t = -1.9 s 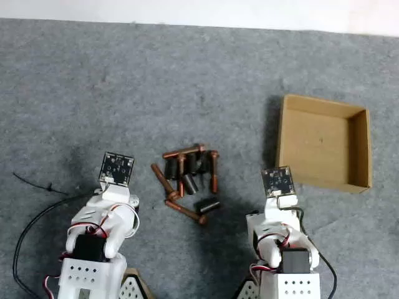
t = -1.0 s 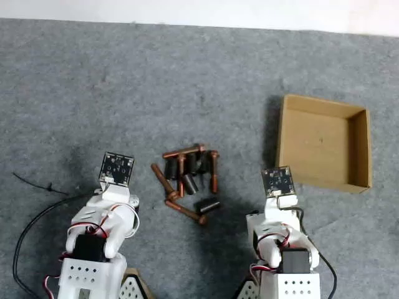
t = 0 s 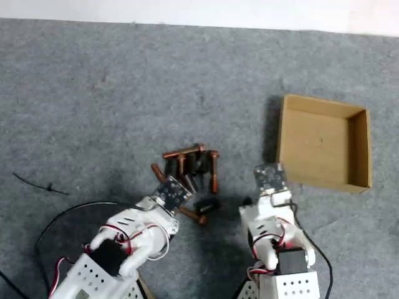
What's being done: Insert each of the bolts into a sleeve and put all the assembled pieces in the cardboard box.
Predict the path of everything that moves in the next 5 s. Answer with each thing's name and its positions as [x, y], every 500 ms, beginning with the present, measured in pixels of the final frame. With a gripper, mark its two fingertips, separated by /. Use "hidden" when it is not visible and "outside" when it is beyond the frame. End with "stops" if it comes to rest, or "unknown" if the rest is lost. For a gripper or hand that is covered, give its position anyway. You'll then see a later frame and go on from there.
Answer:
left gripper: [165, 216]/[168, 219] [135, 153]/[139, 154] [121, 129]/[125, 129] [123, 141]/[127, 141] [126, 155]/[130, 156] [118, 154]/[122, 154] [113, 153]/[117, 153] stops
right gripper: [247, 197]/[254, 197] [243, 196]/[250, 195] [250, 198]/[257, 197] [242, 190]/[251, 188] [218, 180]/[231, 175] [192, 186]/[207, 180] [179, 189]/[194, 181] [183, 186]/[198, 179] [185, 187]/[197, 181] [193, 185]/[204, 180] [216, 184]/[227, 180]

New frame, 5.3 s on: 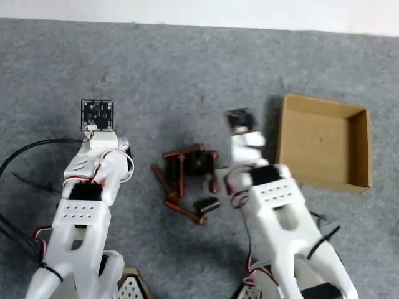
left gripper: [113, 153]/[117, 153] [113, 153]/[117, 153] [113, 153]/[117, 153] [122, 157]/[126, 157] [134, 162]/[139, 162] [148, 175]/[159, 176] [151, 183]/[167, 181] [152, 186]/[170, 182] [155, 188]/[172, 182] [159, 187]/[172, 183] [165, 186]/[174, 184]
right gripper: [229, 183]/[241, 180] [249, 193]/[261, 192] [249, 191]/[261, 190] [252, 191]/[264, 190] stops

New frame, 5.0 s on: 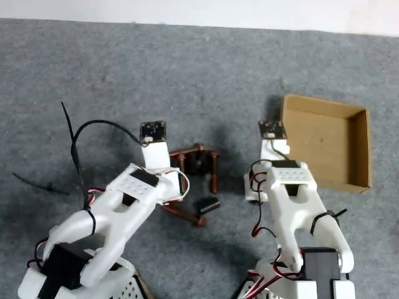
left gripper: [165, 186]/[174, 184] [150, 175]/[157, 176] [134, 164]/[141, 168] [125, 159]/[129, 166] [121, 151]/[124, 162] [107, 134]/[119, 147] [103, 141]/[118, 142] [108, 160]/[121, 146] [113, 160]/[122, 145] [114, 158]/[120, 144] [114, 155]/[120, 148]

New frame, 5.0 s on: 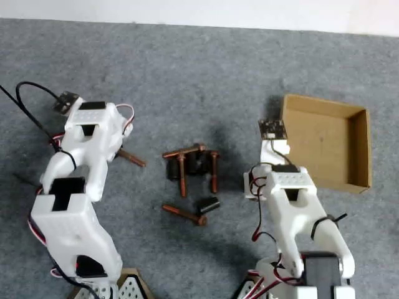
copper bolt: [125, 155] [136, 166] [143, 161] [151, 157] [156, 150] [160, 152] [163, 154] [166, 156] [166, 158] [171, 162] [181, 170]
black sleeve: hidden hidden [210, 180] [189, 188] [190, 190] [191, 189] [192, 188] [193, 187] stops
left gripper: [114, 155]/[120, 148] [127, 162]/[134, 156] [132, 154]/[140, 148] [141, 149]/[149, 142] [145, 142]/[153, 135] [149, 143]/[157, 136] [152, 145]/[160, 137] [155, 146]/[163, 139] [157, 149]/[165, 142] [163, 154]/[171, 148] [173, 164]/[183, 158]
right gripper: [254, 191]/[266, 189] [235, 181]/[247, 178] [201, 175]/[213, 168] [178, 184]/[189, 176] [179, 186]/[190, 178] [180, 185]/[191, 177] [181, 184]/[192, 176] [182, 183]/[193, 175] [182, 183]/[193, 175] [183, 183]/[194, 175] [186, 184]/[198, 176]

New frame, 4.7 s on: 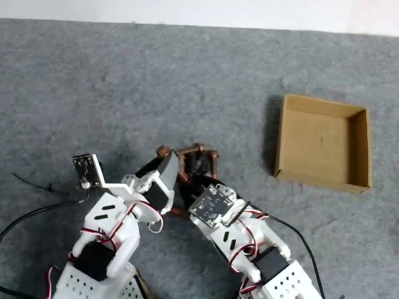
copper bolt: [173, 164] [186, 174] [186, 174] [193, 181] [201, 179] [210, 178] [241, 168] [287, 152] [316, 145] [314, 148] [314, 148]
black sleeve: [194, 187] [197, 189] [198, 189] [199, 190] [206, 187] [215, 184] [244, 174] [285, 158] [312, 149] hidden [308, 153]
left gripper: [165, 156]/[174, 150] [179, 169]/[188, 163] [179, 169]/[188, 163] [184, 177]/[194, 170] [176, 173]/[200, 171] [160, 144]/[176, 146] [144, 130]/[150, 134] [131, 138]/[136, 141] [123, 143]/[128, 146] stops
right gripper: [183, 183]/[195, 175] [188, 185]/[199, 177] [188, 185]/[199, 177] [189, 184]/[201, 176] [195, 180]/[207, 172] [200, 174]/[212, 166] [231, 161]/[243, 156] [279, 142]/[290, 144] [311, 132]/[323, 141] [298, 132]/[316, 150] [237, 155]/[259, 157]

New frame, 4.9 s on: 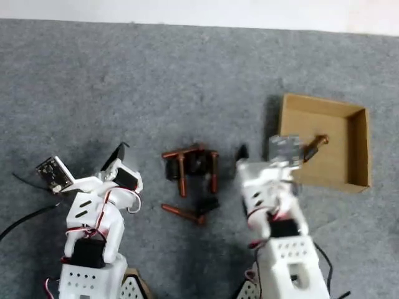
copper bolt: [185, 214] [185, 214] [185, 214] [186, 214] [185, 218] [188, 222] [191, 223] [192, 220] stops
right gripper: [243, 146]/[267, 151] [212, 191]/[229, 180] [200, 212]/[212, 194] [202, 214]/[212, 196] [205, 215]/[212, 197] [208, 215]/[211, 199] [210, 213]/[213, 200] [213, 211]/[217, 199] [216, 211]/[222, 199] [221, 209]/[229, 199] [228, 207]/[236, 197]

